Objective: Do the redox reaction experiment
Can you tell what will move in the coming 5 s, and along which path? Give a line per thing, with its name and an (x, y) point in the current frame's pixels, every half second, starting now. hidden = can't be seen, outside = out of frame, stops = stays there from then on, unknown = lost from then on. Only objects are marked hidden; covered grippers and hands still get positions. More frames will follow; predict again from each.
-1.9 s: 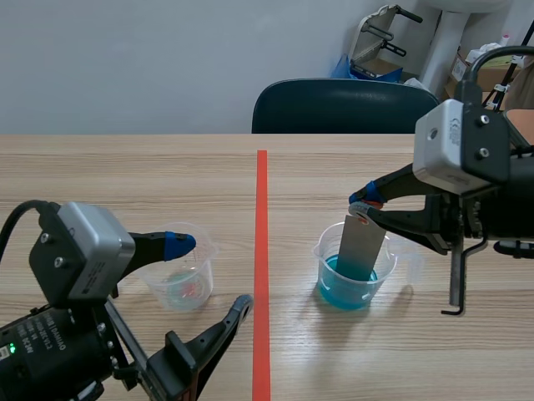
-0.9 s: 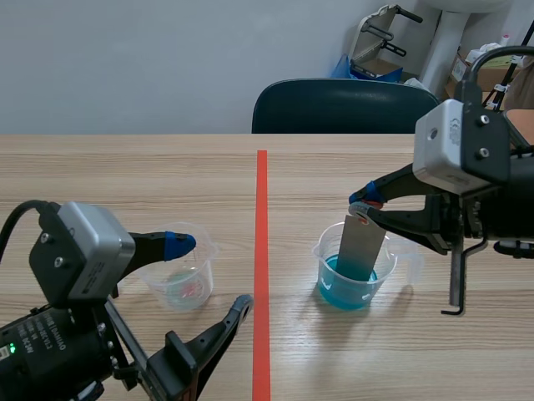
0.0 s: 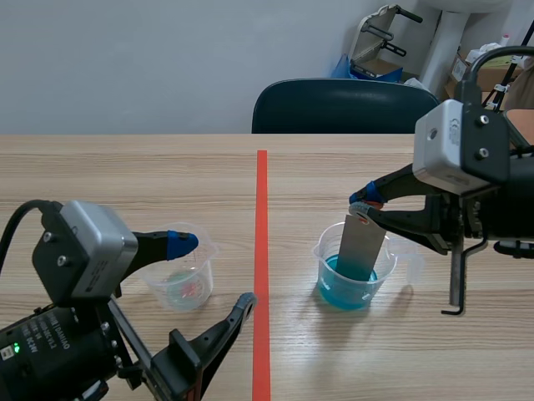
metal plate with red tape tab: (360, 246) (360, 229) (360, 207) (364, 192) (370, 179) (377, 164) stops
robot's right gripper: (357, 204) (360, 179) (355, 147) (354, 110) (373, 75) (370, 68) stops

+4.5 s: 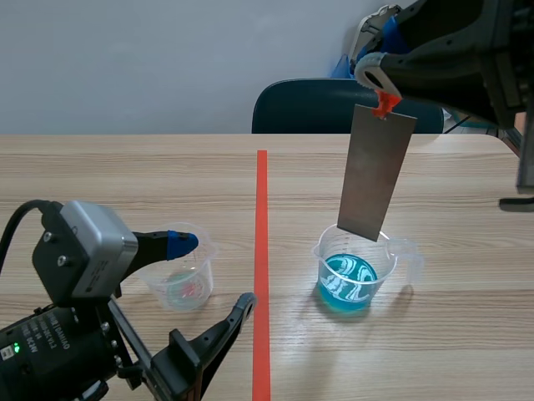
robot's left gripper: (227, 269) (227, 269) (227, 269) (227, 269) (227, 267) (258, 222) (308, 229) (315, 214) (314, 215) (287, 234) (191, 244)

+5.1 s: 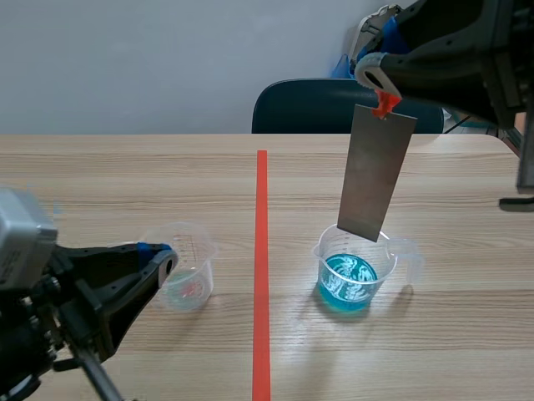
robot's left gripper: (175, 258) (74, 337) (34, 374) (33, 374) (32, 370) (29, 366) (34, 348) stops

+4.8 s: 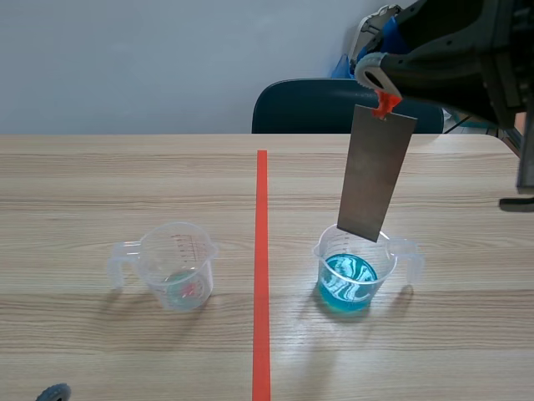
metal plate with red tape tab: (375, 165) (375, 165) (375, 165) (374, 162) (317, 147) (235, 152) (171, 149) (139, 147) (132, 150) (129, 154) (127, 157)
robot's left gripper: (34, 348) (34, 348) (34, 348) (34, 348) (34, 348) (24, 337) (2, 309) outside stops
robot's right gripper: (369, 68) (369, 68) (369, 68) (369, 63) (307, 44) (182, 42) (102, 36) (57, 27) (46, 41) stops

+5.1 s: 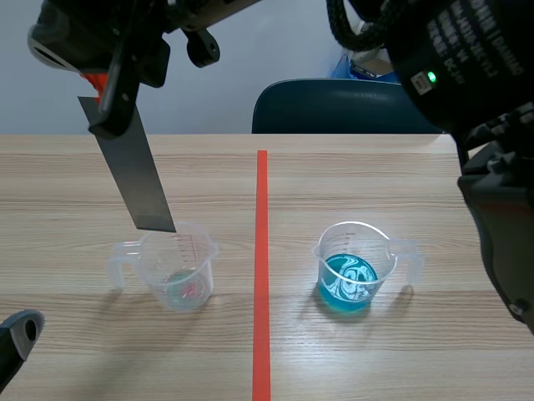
metal plate with red tape tab: (127, 158) (127, 158) (127, 158) (127, 158) (127, 158) (130, 163) (145, 187) (162, 205) (178, 225) (172, 234) (154, 256)
robot's right gripper: (47, 42) (47, 42) (47, 42) (47, 42) (47, 42) (48, 43) (80, 97) (106, 129) (133, 160) (114, 183) (88, 201)

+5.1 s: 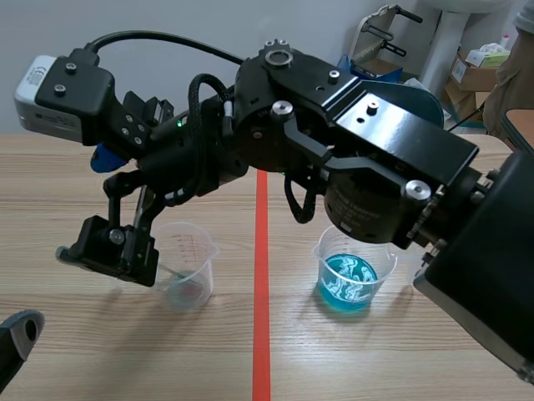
metal plate with red tape tab: (150, 260) (148, 279) stops
robot's right gripper: (83, 201) (68, 200) (69, 200) (71, 200) (72, 201) (72, 201) (72, 201) (74, 201) (74, 201) (116, 202) (246, 161)

